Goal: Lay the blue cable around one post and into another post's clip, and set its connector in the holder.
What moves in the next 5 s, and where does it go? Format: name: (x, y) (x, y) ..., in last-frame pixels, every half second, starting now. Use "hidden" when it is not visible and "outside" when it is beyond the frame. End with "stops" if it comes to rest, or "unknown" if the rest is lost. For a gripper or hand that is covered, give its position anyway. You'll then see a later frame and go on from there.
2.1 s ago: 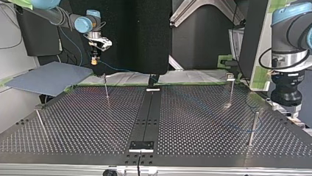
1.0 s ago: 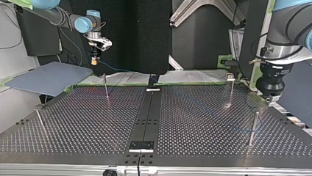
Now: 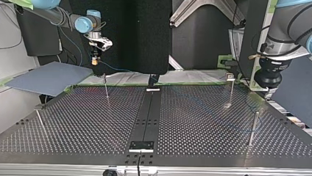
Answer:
robot's left gripper: (264, 90) (266, 90) (266, 90) (264, 92) (242, 91) (214, 81) (197, 73) (187, 74) (177, 76) (175, 81) (175, 76)

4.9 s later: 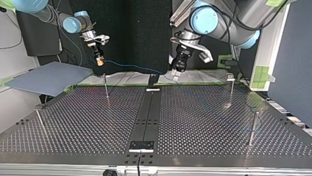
robot's left gripper: (174, 77) (175, 74) (170, 72) (170, 68) (166, 65) (162, 65) (156, 65) (156, 63) (151, 63) stops

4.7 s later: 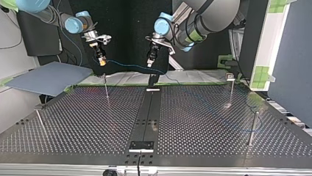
robot's left gripper: (149, 64) (150, 65) (148, 68) (147, 68) (148, 66) (147, 70) (148, 71) (148, 70) (148, 70) (148, 73) (148, 76)

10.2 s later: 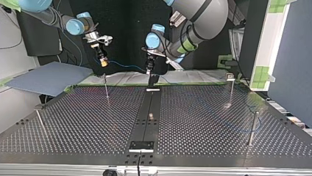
blue cable: (201, 102) (198, 101) (196, 101) (194, 100) (193, 99) (191, 98) (190, 98) (189, 98) (188, 98) (187, 98) (186, 99)
robot's left gripper: (148, 73) (142, 69) (132, 69) (131, 70) (126, 66) (124, 70) (126, 72) (127, 73) (126, 73) (122, 72) (120, 73)
robot's right gripper: (105, 63) (102, 63) (97, 64) (91, 65) (88, 67) (84, 67) (83, 68) (80, 70) (79, 71) (78, 72) (75, 73)

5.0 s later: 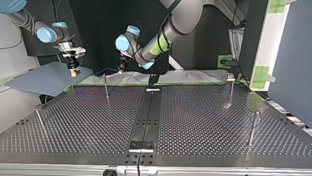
robot's left gripper: (120, 73) (121, 74) (121, 76) (121, 76) (121, 76) (122, 78) (121, 79) (121, 80) (123, 79) (123, 80) (124, 82)
robot's right gripper: (75, 73) (75, 73) (76, 74) (76, 74) (76, 76) (76, 77) (76, 78) (76, 80) (78, 80) (77, 81) (76, 83)

